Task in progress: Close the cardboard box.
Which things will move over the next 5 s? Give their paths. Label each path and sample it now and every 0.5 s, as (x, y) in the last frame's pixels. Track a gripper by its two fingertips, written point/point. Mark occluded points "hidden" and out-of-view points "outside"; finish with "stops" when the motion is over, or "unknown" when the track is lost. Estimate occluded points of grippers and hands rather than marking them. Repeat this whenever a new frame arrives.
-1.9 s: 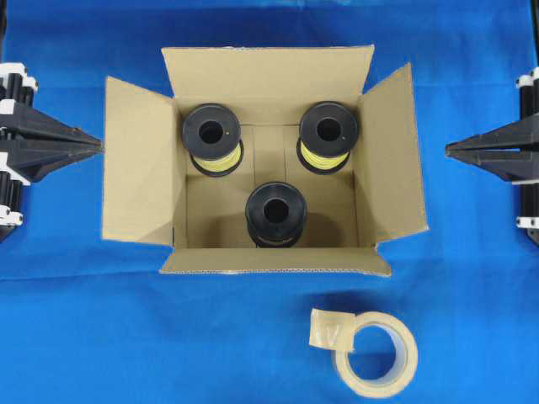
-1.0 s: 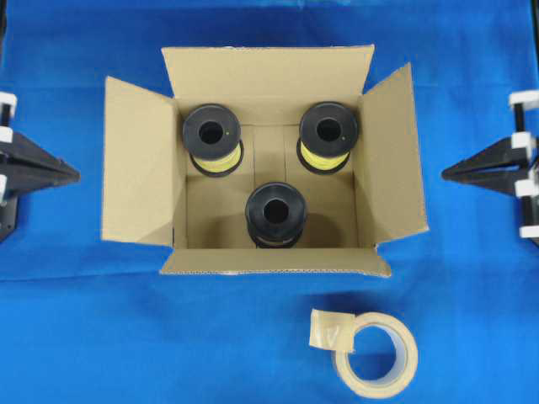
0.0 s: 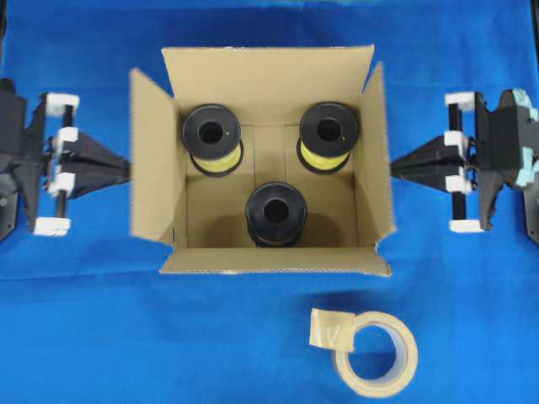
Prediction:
cardboard box: (265, 161) (269, 161) (272, 159) (272, 155) (272, 150) (272, 147) (272, 146) (272, 146) (272, 146) (272, 142) (271, 138)
robot's left gripper: (139, 173)/(139, 177) (205, 177)/(205, 181) (234, 187)/(234, 190) (263, 173)/(263, 177) (301, 115)/(302, 118) (305, 98)/(306, 102) (304, 99)/(305, 102) (302, 100)/(303, 104) stops
robot's right gripper: (387, 174)/(387, 167) (342, 173)/(342, 166) (325, 181)/(325, 175) (324, 181)/(325, 175) (324, 182)/(324, 175) (324, 185)/(324, 179) (321, 193)/(321, 186) (372, 255)/(369, 246) (380, 330)/(376, 322) (373, 299)/(370, 291) (357, 208)/(356, 201)

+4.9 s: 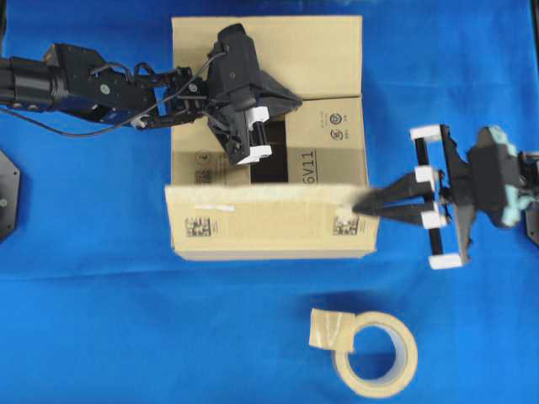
cardboard box: (271, 138) (271, 138) (271, 139) (271, 139) (271, 139) (271, 140) (271, 154) (272, 164) (272, 174) stops
robot's left gripper: (300, 102)/(301, 105) (300, 102)/(301, 105) (299, 86)/(299, 89) outside outside (270, 5)/(272, 8) (275, 66)/(276, 70) (255, 142)/(255, 146) (245, 165)/(245, 168) stops
robot's right gripper: (360, 214)/(359, 207) (346, 205)/(346, 199) (345, 205)/(345, 199) (345, 205)/(345, 198) (345, 205)/(345, 198) (345, 205)/(345, 199) (345, 205)/(345, 198) (344, 201)/(344, 194) (343, 189)/(344, 183) (344, 167)/(344, 161) (346, 166)/(347, 160)

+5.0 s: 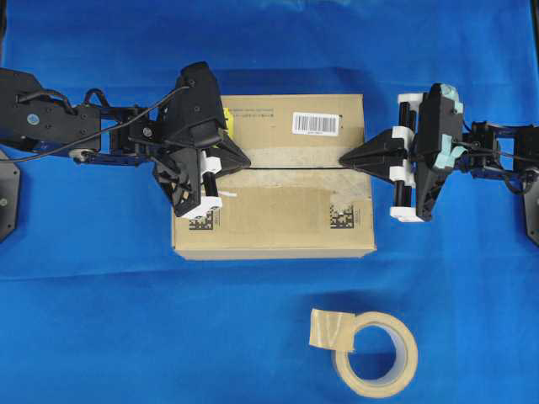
robot's left gripper: (247, 166)/(248, 169) (232, 162)/(233, 165) (191, 164)/(191, 168) (192, 171)/(192, 174) stops
robot's right gripper: (346, 166)/(347, 160) (347, 166)/(348, 160) (346, 165)/(347, 159) (346, 165)/(347, 159) (345, 165)/(346, 159) (346, 170)/(347, 164) (351, 172)/(352, 165) stops

